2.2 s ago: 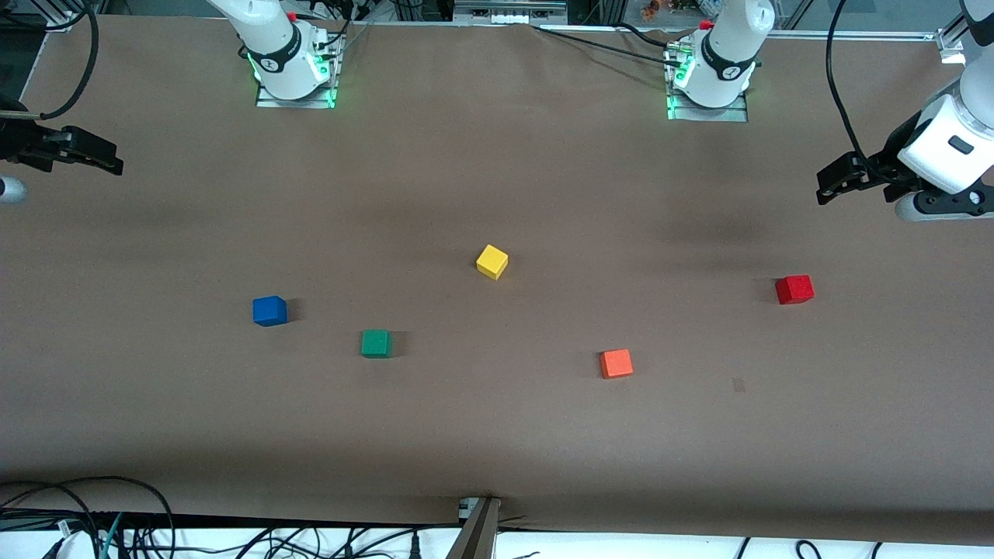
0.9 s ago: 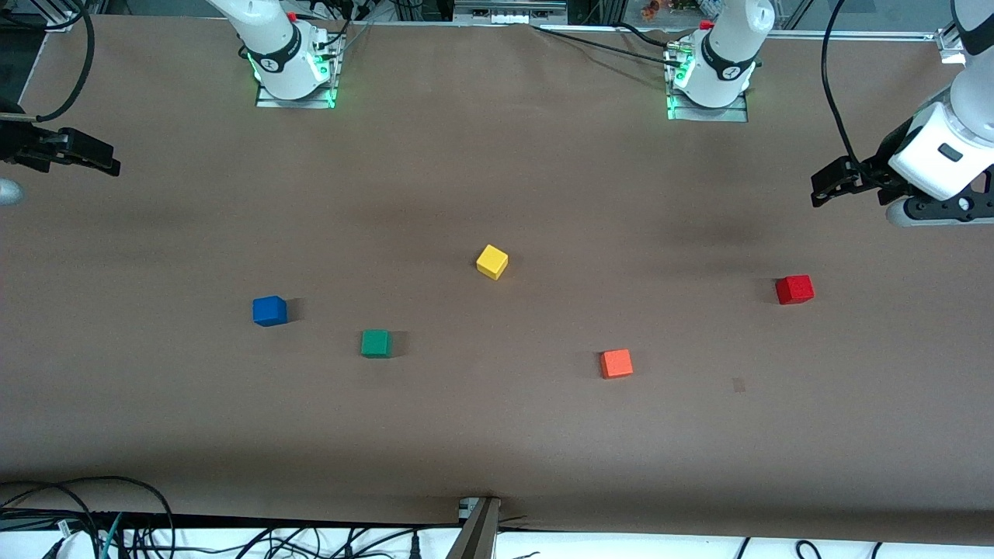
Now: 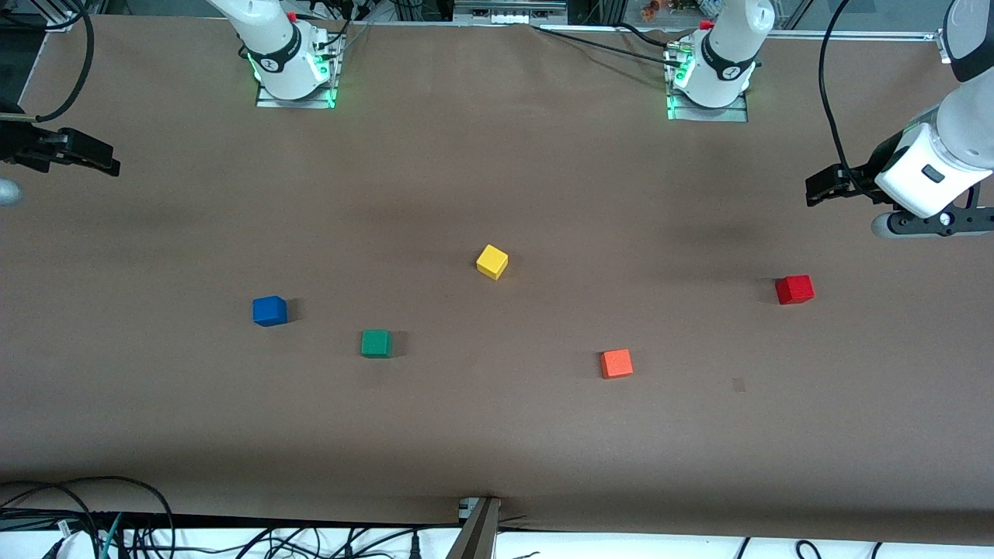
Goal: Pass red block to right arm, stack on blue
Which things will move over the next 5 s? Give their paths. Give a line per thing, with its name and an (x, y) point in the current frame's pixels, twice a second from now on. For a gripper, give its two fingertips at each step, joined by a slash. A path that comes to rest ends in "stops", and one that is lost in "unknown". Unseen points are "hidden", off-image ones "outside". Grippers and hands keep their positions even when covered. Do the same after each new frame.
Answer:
red block: (795, 289) (795, 289) (795, 289) (795, 289) (795, 289) (795, 289) (795, 289) (786, 303) (765, 316) (707, 320) (658, 316)
robot's left gripper: (810, 199)/(870, 197) (823, 231)/(882, 228) (809, 269)/(858, 268) (798, 298)/(843, 298) (786, 295)/(828, 295) (778, 294)/(817, 295) (781, 295)/(805, 295) (788, 306)/(814, 310) (749, 312)/(773, 324) (689, 311)/(706, 329) (644, 304)/(655, 326)
robot's right gripper: (52, 167)/(115, 170) (52, 167)/(115, 171) (52, 167)/(115, 171) (52, 167)/(115, 171) (52, 167)/(115, 171) (51, 169)/(115, 173) (51, 169)/(115, 173) (51, 170)/(115, 173) (58, 172)/(121, 175) (90, 183)/(151, 183) (164, 200)/(214, 194)

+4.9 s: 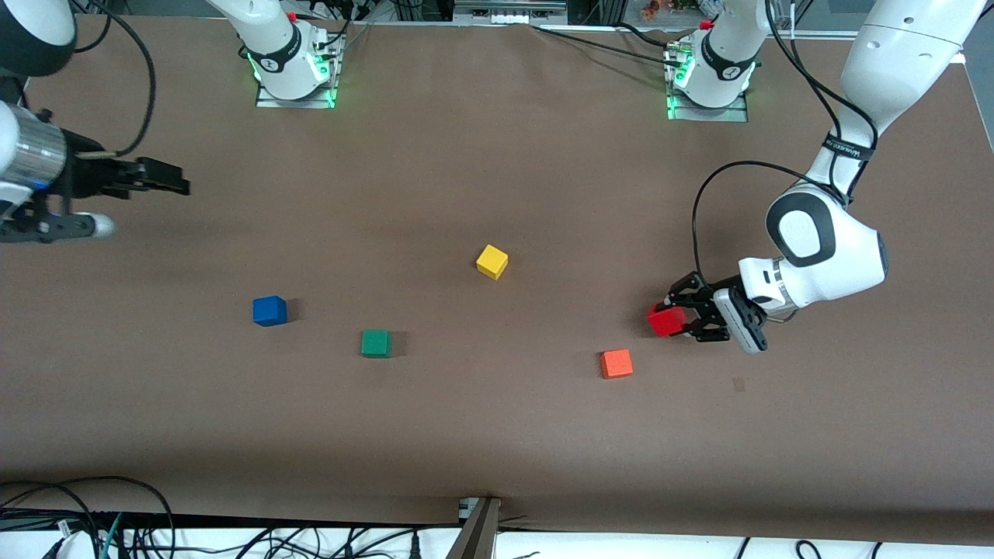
red block: (666, 320) (634, 309) (569, 304) (525, 292) (506, 289) (497, 290) (497, 290) (497, 290) (483, 286) stops
robot's left gripper: (656, 310)/(669, 331) (633, 297)/(639, 322) (563, 287)/(562, 318) (519, 276)/(519, 307) (503, 275)/(504, 306) (494, 274)/(495, 306) (495, 275)/(496, 306) (493, 275)/(494, 306) (478, 270)/(480, 302) (479, 272)/(481, 304) (483, 264)/(488, 317)
robot's right gripper: (130, 193)/(185, 190) (241, 219)/(279, 210) (343, 237)/(361, 234) (413, 257)/(426, 261) (437, 263)/(446, 271) (449, 271)/(458, 277) (461, 283)/(470, 289) (474, 284)/(482, 291) (481, 284)/(489, 291) stops

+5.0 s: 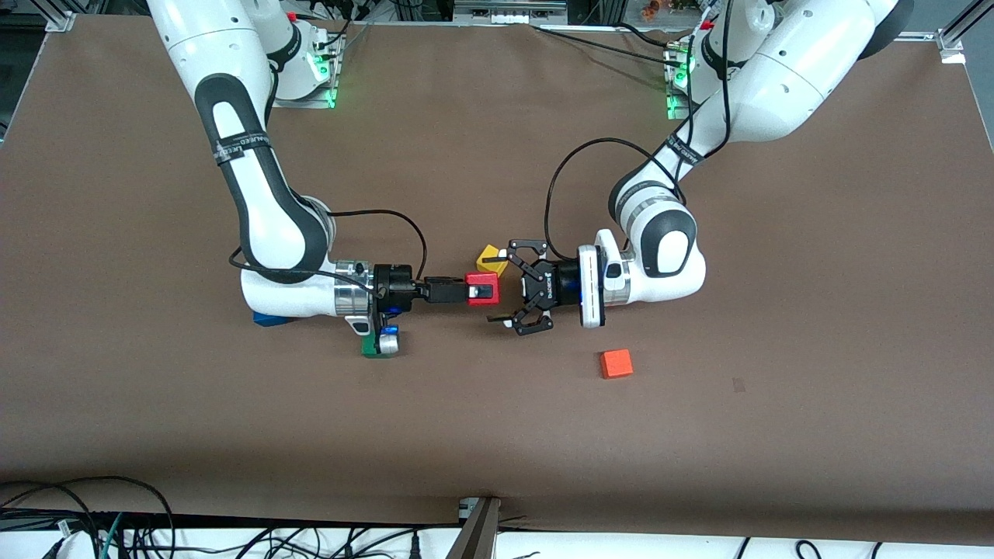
red block: (483, 289) (436, 302) (359, 307) (267, 307) (256, 306) stops
robot's left gripper: (483, 264)/(488, 317) (493, 261)/(496, 314) (546, 261)/(551, 314) (602, 239)/(610, 288) (681, 209)/(707, 251) (736, 194)/(787, 218) (777, 160)/(840, 166) (806, 200)/(870, 201) (813, 188)/(878, 191) stops
robot's right gripper: (487, 288)/(492, 291) (441, 306)/(451, 306) (350, 312)/(369, 308) (257, 309)/(281, 305) (243, 310)/(268, 306) stops

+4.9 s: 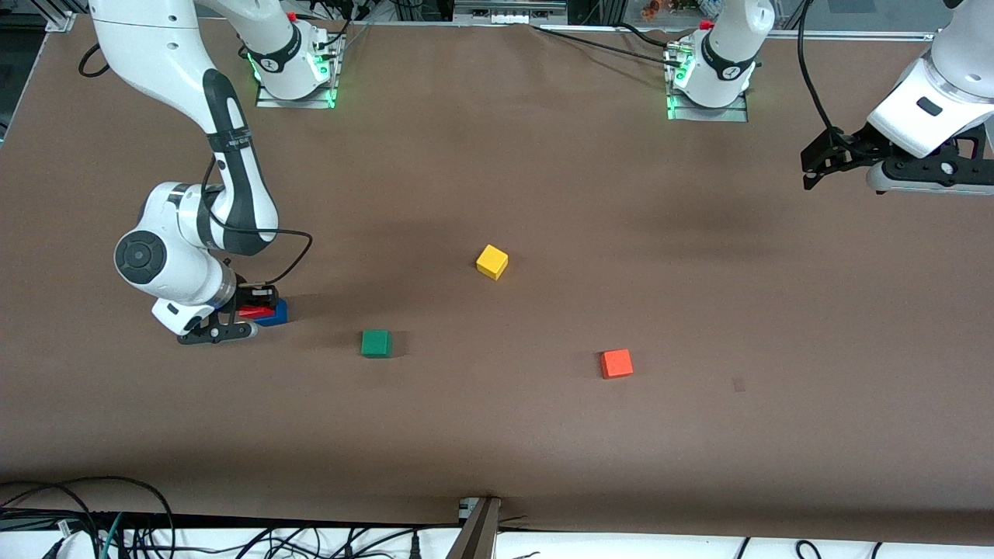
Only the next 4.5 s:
robot's right gripper: (245, 308)/(270, 305) (248, 307)/(273, 305) (236, 308)/(270, 306) (199, 298)/(246, 296) (149, 255)/(202, 252) (103, 227)/(162, 226) (97, 179)/(158, 181) (67, 144)/(131, 147) stops

